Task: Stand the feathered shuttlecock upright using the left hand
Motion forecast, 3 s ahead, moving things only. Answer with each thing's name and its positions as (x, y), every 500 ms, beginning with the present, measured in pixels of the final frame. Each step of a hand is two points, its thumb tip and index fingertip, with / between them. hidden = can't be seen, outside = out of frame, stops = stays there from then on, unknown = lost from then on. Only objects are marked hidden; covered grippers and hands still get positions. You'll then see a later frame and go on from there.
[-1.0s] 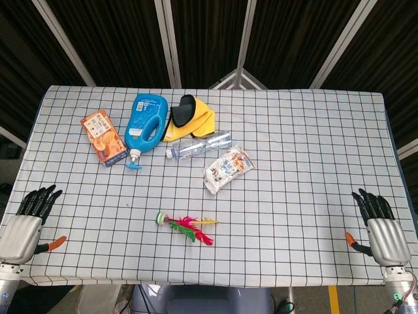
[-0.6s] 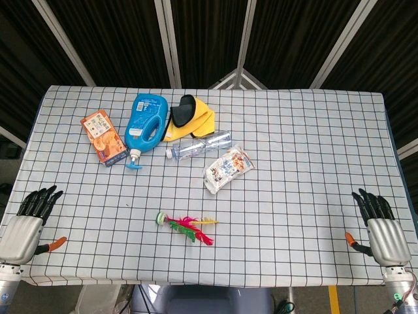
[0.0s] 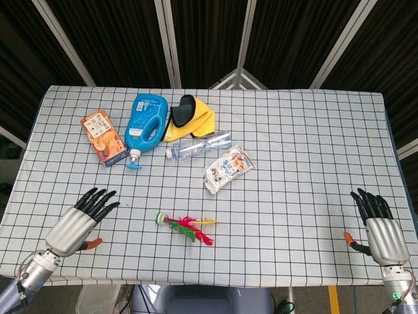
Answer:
colorful feathered shuttlecock: (186, 228) (186, 228) (186, 228) (186, 228) (185, 226) (178, 220) (162, 209)
left robot hand: (101, 240)/(119, 203) (159, 241)/(170, 224) (186, 241)/(199, 226) (191, 238)/(199, 227) (187, 235)/(193, 226) (174, 219)/(178, 213) (157, 211)/(159, 205)

